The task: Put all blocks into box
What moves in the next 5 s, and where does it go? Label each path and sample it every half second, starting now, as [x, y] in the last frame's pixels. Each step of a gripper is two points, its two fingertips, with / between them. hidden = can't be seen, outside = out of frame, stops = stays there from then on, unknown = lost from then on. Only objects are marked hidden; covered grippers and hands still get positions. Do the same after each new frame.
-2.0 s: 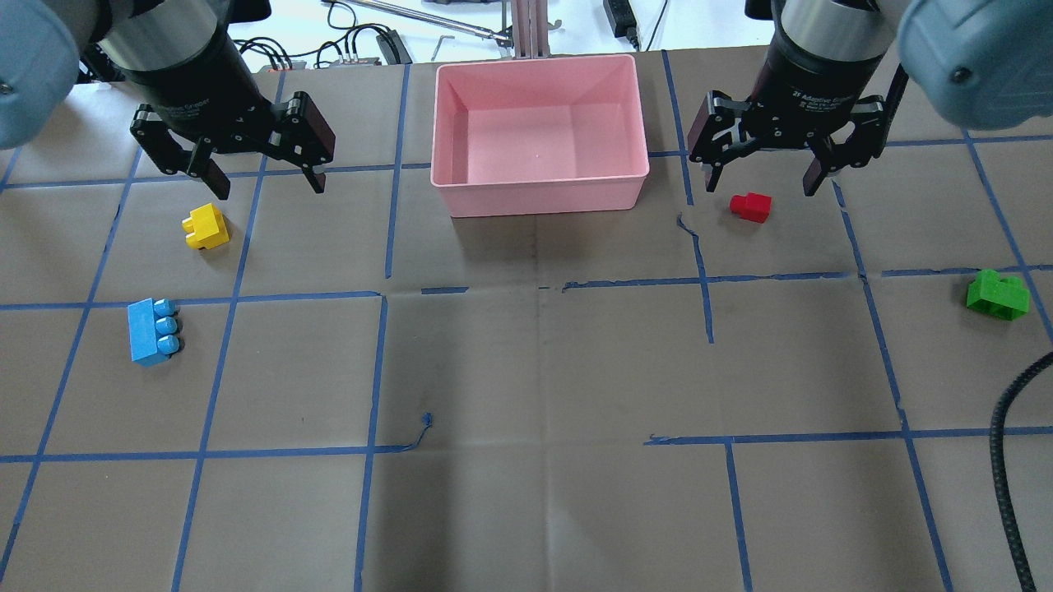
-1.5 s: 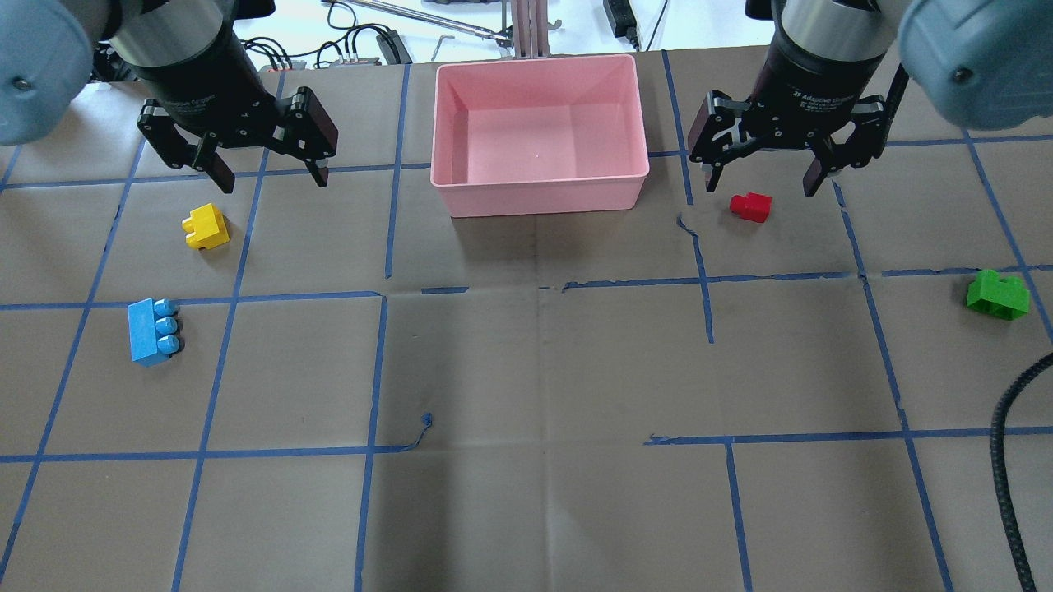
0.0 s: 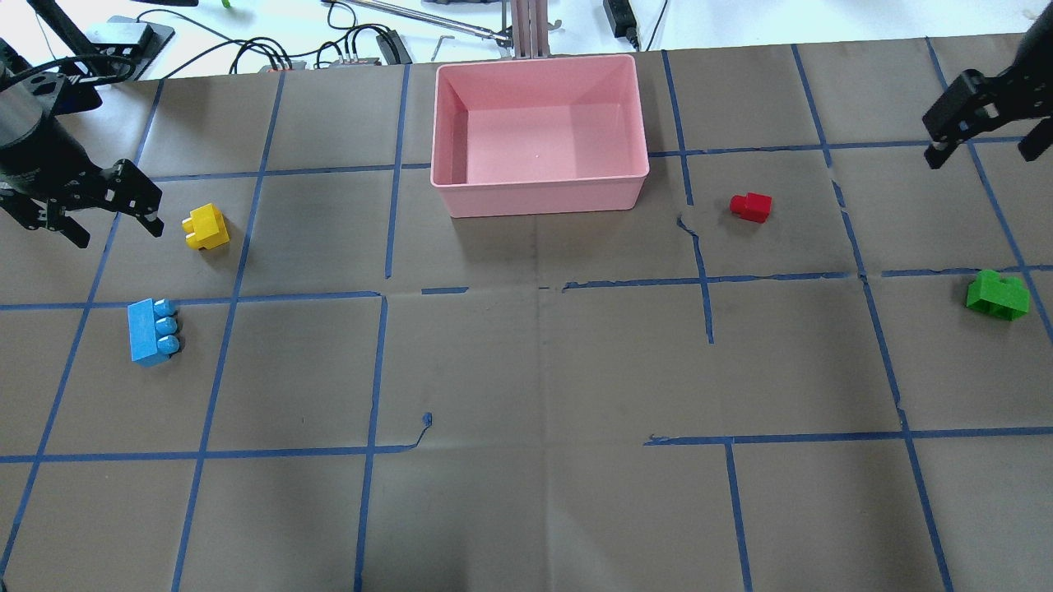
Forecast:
blue block: [153, 331] [153, 331] [153, 331] [153, 331] [146, 328] [144, 316] [170, 276] [262, 226] [364, 175] [461, 137] [523, 168]
green block: [997, 294] [997, 294] [997, 294] [997, 294] [997, 294] [1000, 293] [1012, 285] [965, 214] [909, 134] [846, 68] [754, 71]
robot's left gripper: [91, 243]/[159, 232] [90, 277]/[151, 269] [118, 309]/[173, 299] [127, 330]/[182, 321] [137, 335]/[184, 328] [159, 316]/[168, 315] [186, 276]/[192, 276] [253, 192]/[259, 192] [378, 123]/[384, 124] [471, 129]/[478, 132] [445, 115]/[487, 129]
robot's right gripper: [932, 162]/[1018, 156] [1051, 163]/outside [1035, 189]/outside [982, 238]/[1049, 262] [966, 270]/[1032, 289] [969, 282]/[1033, 300] [984, 279]/[1033, 292] [1018, 200]/outside [951, 108]/[1007, 112] [807, 64]/[861, 64] [726, 67]/[777, 69]

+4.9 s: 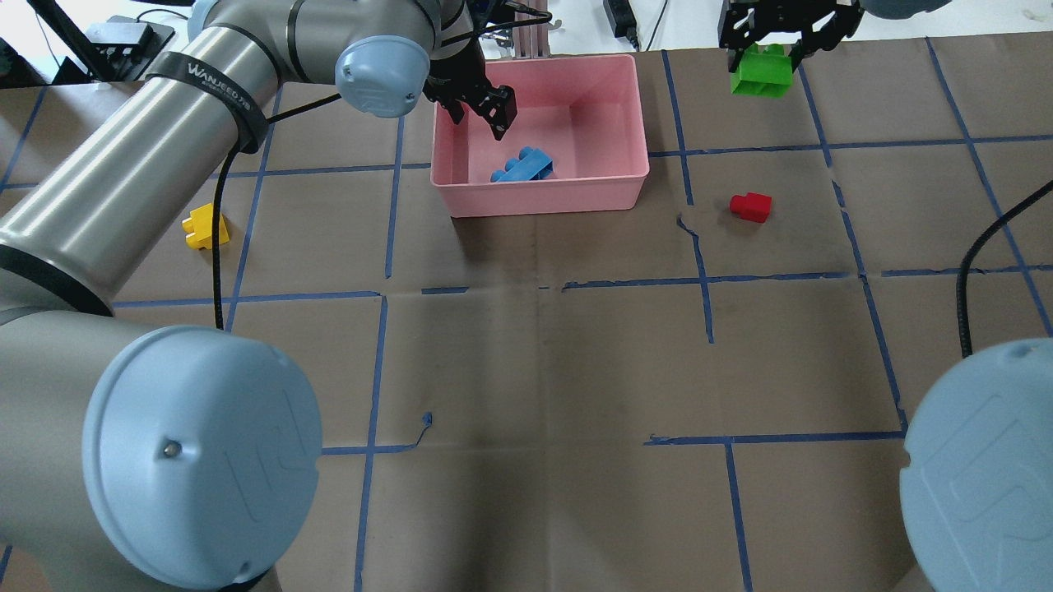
green block: [762, 71] [707, 71] [610, 97] [577, 133] [586, 128] stops
yellow block: [206, 227] [206, 227] [206, 227] [206, 227] [204, 228] [197, 232] [207, 215] [247, 176] [352, 126] [429, 108] [440, 123]
robot's left gripper: [458, 120]/[493, 132] [315, 117]/[369, 127] [196, 175]/[250, 179] [178, 207]/[231, 202] [166, 230]/[217, 225] [173, 232]/[217, 227] [182, 226]/[216, 223] [231, 176]/[265, 172] [348, 117]/[384, 119] [439, 109]/[476, 108] [438, 112]/[494, 113]
robot's right gripper: [732, 67]/[783, 69] [654, 70]/[702, 72] [558, 98]/[601, 101] [532, 103]/[587, 107] [574, 73]/[637, 79] [706, 76]/[774, 81] [725, 114]/[790, 121] [727, 147]/[787, 159] [736, 180]/[792, 194] [729, 189]/[783, 203] [726, 202]/[778, 215]

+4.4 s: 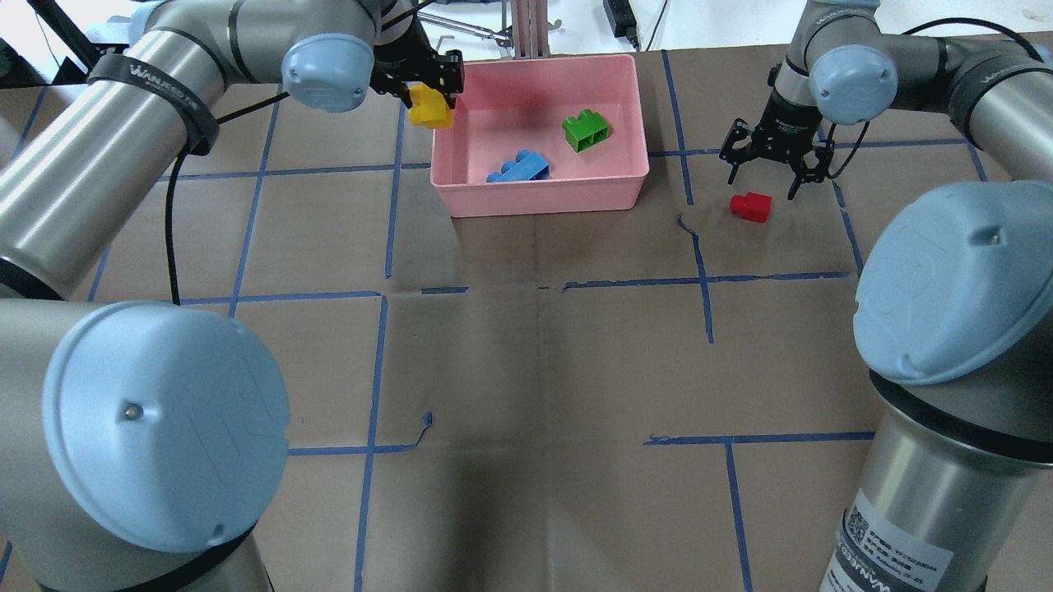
yellow block: [428, 105] [438, 121] [448, 136] [458, 152] stops
red block: [750, 207] [751, 201] [752, 195] [753, 189] [706, 157] [656, 122] [605, 106] [577, 149] [578, 168] stops
robot's left gripper: [430, 106]/[467, 105] [445, 113]/[499, 113] [384, 121]/[447, 119] [313, 153]/[386, 151] [279, 156]/[360, 156] [266, 157]/[349, 155] stops
robot's right gripper: [730, 187]/[784, 201] [726, 200]/[779, 214] [725, 204]/[767, 216] [730, 190]/[765, 200] [736, 120]/[774, 130] [675, 73]/[716, 81] [575, 110]/[613, 115] [551, 128]/[599, 134] [558, 108]/[615, 115] [597, 92]/[663, 98] [636, 112]/[711, 112]

